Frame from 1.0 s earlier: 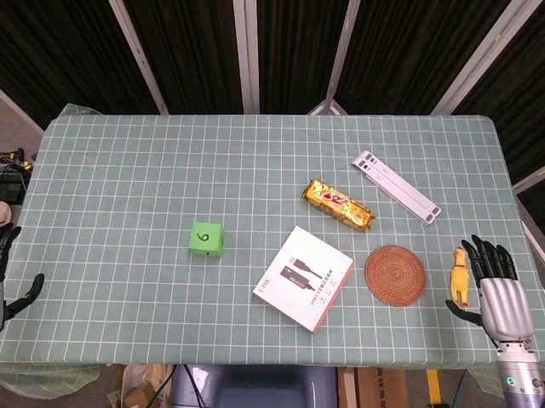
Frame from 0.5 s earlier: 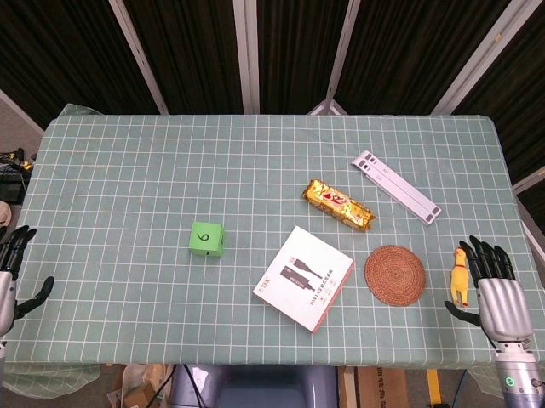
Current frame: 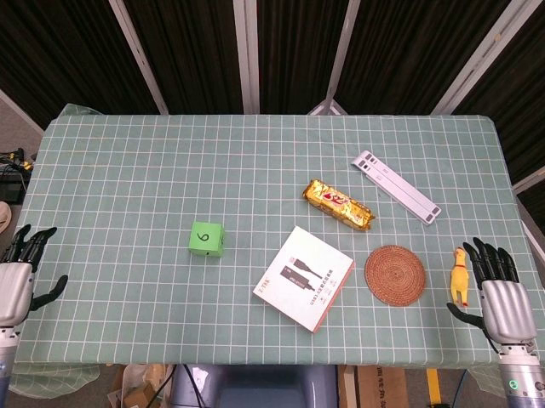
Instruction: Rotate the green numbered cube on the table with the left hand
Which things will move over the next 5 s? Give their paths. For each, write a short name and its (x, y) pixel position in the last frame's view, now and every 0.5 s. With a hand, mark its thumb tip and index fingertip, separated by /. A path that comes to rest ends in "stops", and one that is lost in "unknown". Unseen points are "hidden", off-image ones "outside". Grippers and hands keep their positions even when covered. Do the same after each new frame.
green numbered cube: (207, 239) (207, 239) (207, 239) (210, 239) (216, 240) (224, 239) (232, 237) (237, 235) (242, 230) (239, 223) (227, 218)
left robot hand: (66, 276)/(55, 229) (95, 258)/(101, 222) (138, 258)/(151, 231) (169, 269)/(183, 242) (183, 275)/(199, 249) (199, 277)/(215, 251) (213, 276)/(230, 250) (225, 272)/(241, 247) (236, 265)/(251, 239) (239, 253)/(252, 227) (231, 243)/(243, 217)

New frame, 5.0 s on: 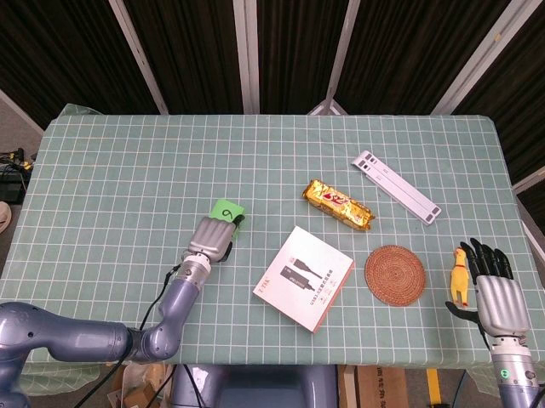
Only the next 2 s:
green numbered cube: (227, 218) (215, 216) stops
left robot hand: (231, 243)/(243, 217) (221, 239)/(231, 212) (218, 239)/(228, 212) (212, 243)/(222, 208) (172, 248)/(181, 206)

